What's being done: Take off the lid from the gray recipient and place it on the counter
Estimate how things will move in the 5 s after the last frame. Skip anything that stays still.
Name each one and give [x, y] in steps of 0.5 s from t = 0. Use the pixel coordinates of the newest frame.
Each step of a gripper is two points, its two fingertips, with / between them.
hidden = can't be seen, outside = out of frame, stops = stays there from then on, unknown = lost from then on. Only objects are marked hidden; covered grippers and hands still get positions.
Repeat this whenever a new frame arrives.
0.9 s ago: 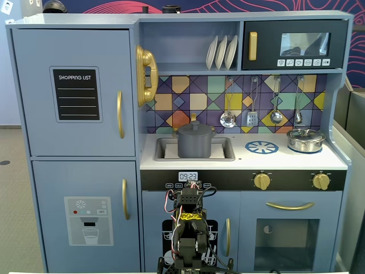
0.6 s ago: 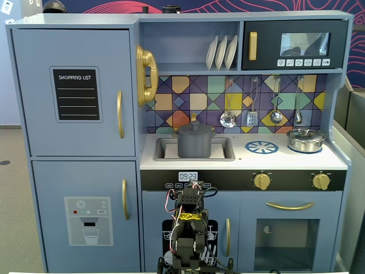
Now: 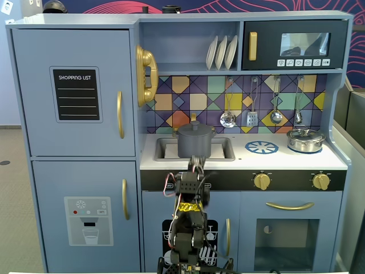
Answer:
gray pot lid: [195, 128] [195, 128] [195, 128] [195, 128] [195, 128] [195, 123] [226, 129] [250, 143] [254, 154] stops
black robot gripper: [194, 173]/[199, 173] [191, 134]/[197, 134] [188, 125]/[197, 125] [191, 124]/[201, 124] [192, 123]/[199, 123] [193, 117]/[198, 117] [222, 124]/[228, 125] [247, 137]/[252, 138] [251, 147]/[257, 149] [248, 146]/[257, 149] [226, 137]/[236, 140]

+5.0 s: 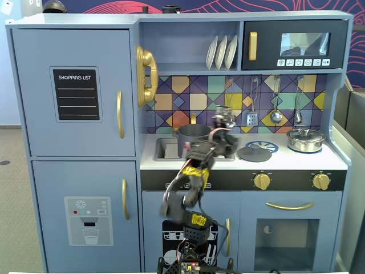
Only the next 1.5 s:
black robot gripper: [226, 137]/[236, 140] [199, 167]/[205, 168] [191, 189]/[195, 189] [189, 193]/[193, 193]

